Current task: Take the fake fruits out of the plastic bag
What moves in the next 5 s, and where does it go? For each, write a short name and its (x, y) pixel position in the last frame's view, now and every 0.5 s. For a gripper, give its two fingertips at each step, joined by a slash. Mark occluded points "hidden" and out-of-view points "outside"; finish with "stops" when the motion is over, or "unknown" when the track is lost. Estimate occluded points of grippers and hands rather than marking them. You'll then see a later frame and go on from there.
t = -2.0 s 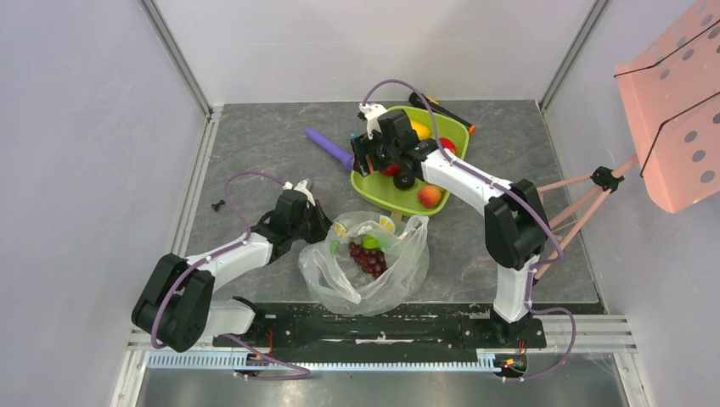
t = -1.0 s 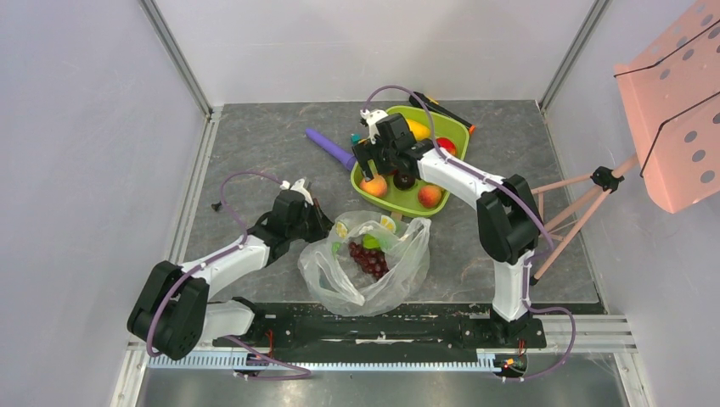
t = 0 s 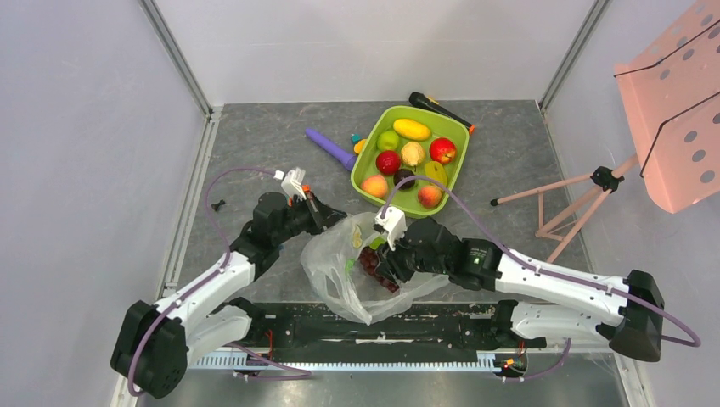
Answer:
clear plastic bag: (369, 269) (358, 261) stops
green fake starfruit: (378, 245) hidden hidden hidden hidden hidden (360, 248) (357, 250) (357, 251) (359, 249) hidden
dark red fake grapes: (378, 269) (370, 268) hidden hidden (373, 254) (367, 261) (360, 269) (359, 272) (359, 268) (365, 264) (363, 261)
robot's left gripper: (345, 213)/(345, 213) (350, 194)/(350, 194) (352, 202)/(352, 202) (350, 207)/(350, 207) (349, 210)/(349, 210) (347, 216)/(347, 216) (346, 224)/(346, 224) stops
robot's right gripper: (376, 269)/(382, 260) (369, 272)/(377, 262) (351, 265)/(363, 253) (362, 239)/(379, 229) (357, 251)/(377, 230) (362, 265)/(374, 247) (347, 288)/(350, 275) (348, 271)/(353, 261) (344, 253)/(347, 250) (363, 238)/(372, 232) (366, 246)/(390, 229)

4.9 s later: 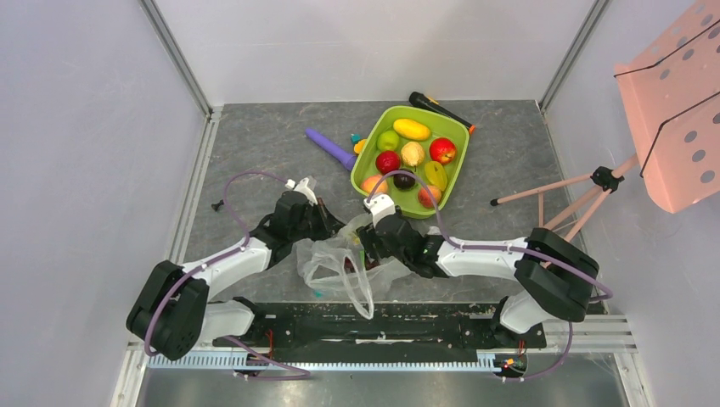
clear plastic bag: (356, 261) (353, 261) (357, 262) (362, 267) (364, 272) stops
green fake starfruit: hidden hidden (364, 243) (364, 254) (366, 270) (368, 284) (368, 289) (367, 288) (365, 285) (364, 281) (363, 278)
robot's right gripper: (366, 243)/(388, 229) (361, 246)/(380, 229) (368, 251)/(379, 239) (368, 262)/(377, 248) (373, 280)/(379, 264) (377, 300)/(383, 272) (375, 297)/(377, 264) (379, 294)/(375, 259) (377, 297)/(367, 265) (374, 305)/(361, 275) (367, 297)/(360, 279)

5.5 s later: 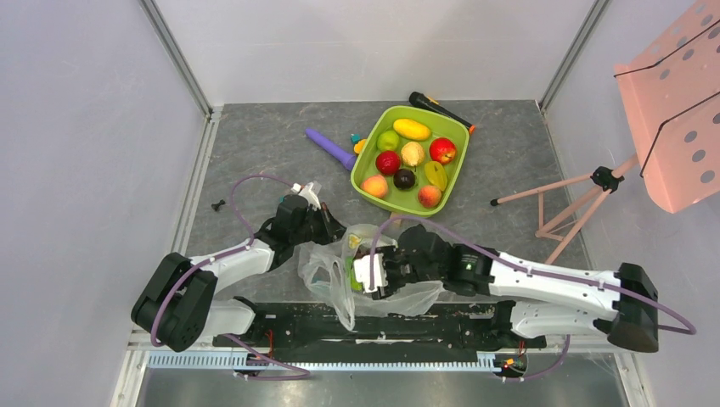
clear plastic bag: (367, 274) (367, 276) (367, 277) (367, 277) (367, 277) (366, 276) (366, 276) (365, 276) (364, 279) (355, 289) (351, 289)
green fake starfruit: (362, 275) (394, 209) (415, 169) (416, 172) stops
dark red fake grapes: (363, 265) (364, 269) (364, 272) (364, 272) (364, 272) (365, 273) (366, 273) (368, 276) (369, 280) (372, 286) (372, 285)
robot's left gripper: (350, 232)/(350, 232) (350, 231)/(350, 231) (346, 232)/(346, 232) (345, 232)/(345, 232) (345, 232)/(345, 232) (343, 234)/(343, 234) (339, 231)/(339, 231) (344, 214)/(344, 214) (337, 234)/(337, 234) (328, 250)/(328, 250) (327, 252)/(327, 252)
robot's right gripper: (365, 283)/(362, 262) (390, 204)/(403, 187) (414, 171)/(431, 166) (409, 172)/(428, 167) (415, 159)/(446, 152) (422, 164)/(455, 159) (421, 170)/(454, 164) (410, 182)/(443, 168) (371, 249)/(385, 233) (375, 326)/(379, 315) (365, 299)/(371, 294)

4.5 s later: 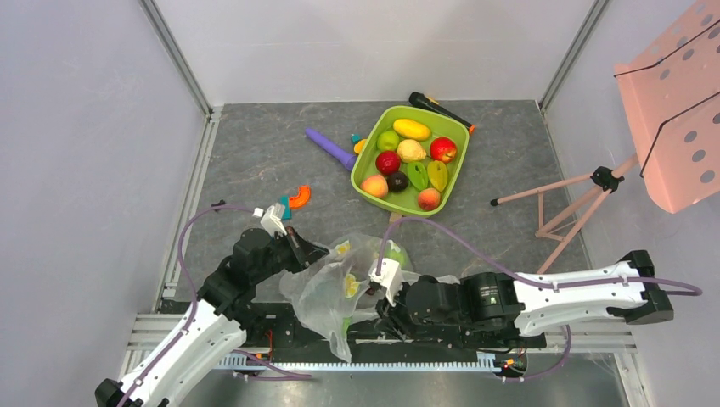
clear plastic bag: (354, 289) (351, 289) (357, 285) (370, 278) (375, 273) (378, 271) (380, 270) (380, 268) (378, 264) (374, 263) (372, 264)
green fake apple: (395, 257) hidden hidden (390, 234) (387, 229) (386, 226) (388, 227) (389, 227) hidden hidden (405, 240)
dark red fake grapes: (372, 287) (372, 285) (372, 284) hidden hidden hidden hidden hidden hidden hidden (382, 271)
robot's left gripper: (328, 250)/(328, 250) (327, 252)/(327, 252) (327, 252)/(327, 252) (327, 251)/(327, 251) (320, 231)/(335, 226) (344, 220)/(361, 213) (377, 219)/(381, 218) (384, 227)/(384, 227) (385, 234)/(385, 234) (377, 235)/(377, 235) (378, 231)/(378, 231)
robot's right gripper: (375, 324)/(379, 314) (365, 296)/(371, 291) (374, 267)/(380, 266) (390, 254)/(418, 255) (386, 243)/(418, 243) (388, 246)/(418, 243) (386, 249)/(415, 244) (385, 246)/(414, 241) (382, 244)/(407, 239) (392, 242)/(411, 238) (394, 251)/(411, 244)

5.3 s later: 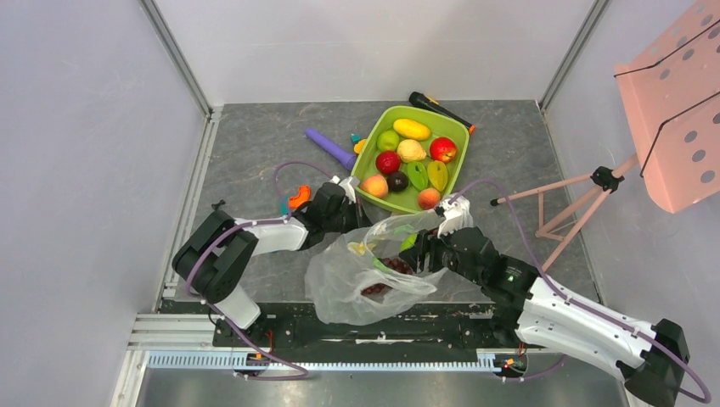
clear plastic bag: (377, 266) (389, 277) (397, 277) (400, 277) (398, 276) stops
green fake apple: (411, 243) (416, 248) (420, 252) (417, 254) (419, 257) (426, 262) (431, 268) (430, 264) (424, 245) (429, 228) (419, 203)
dark red fake grapes: (388, 274) hidden hidden hidden hidden (403, 254) stops
robot's left gripper: (378, 231)/(378, 231) (361, 228)/(361, 228) (354, 232)/(372, 228) (380, 248)/(385, 247) (371, 234)/(371, 234) (362, 233)/(362, 233) (362, 233)/(362, 233) (361, 234)/(361, 234) (360, 235)/(360, 235) (358, 235)/(358, 235) (361, 241)/(361, 241)
robot's right gripper: (402, 252)/(420, 245) (416, 251)/(435, 245) (414, 264)/(432, 256) (405, 263)/(421, 254) (408, 260)/(427, 253) (410, 265)/(431, 259) (408, 271)/(433, 263) (414, 274)/(434, 268) (404, 254)/(421, 244) (418, 239)/(435, 228) (373, 190)/(396, 180)

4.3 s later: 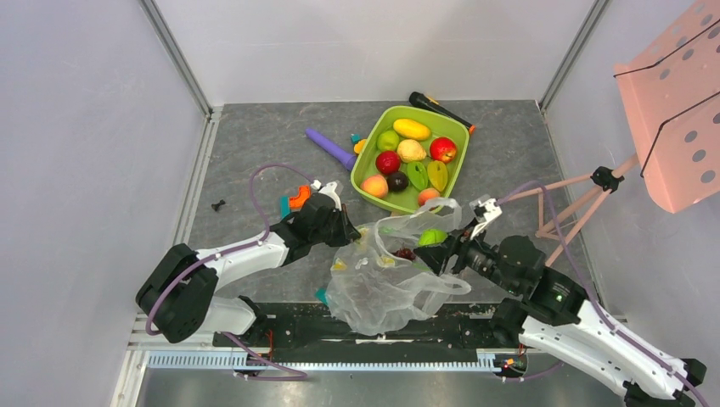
green fake apple: (433, 239) (423, 214) (413, 188) (408, 173) (410, 177) (408, 190) (398, 197) stops
dark red fake grapes: (403, 255) (402, 256) (402, 257) (401, 257) (401, 257) (401, 257) (403, 257) (412, 248) stops
robot's left gripper: (359, 235)/(359, 235) (358, 238)/(358, 238) (361, 241)/(361, 241) (362, 244)/(362, 244) (362, 244)/(362, 244) (362, 245)/(362, 245) (364, 242)/(364, 242) (384, 215)/(384, 215) (374, 218)/(394, 221) (371, 237)/(376, 238) (380, 240)/(380, 240)
robot's right gripper: (414, 248)/(431, 237) (393, 217)/(413, 205) (393, 162)/(417, 158) (405, 183)/(427, 179) (404, 189)/(433, 183) (410, 149)/(444, 143) (411, 210)/(426, 199) (418, 258)/(423, 256) (412, 259)/(432, 253) (403, 254)/(427, 248) (405, 248)/(426, 248)

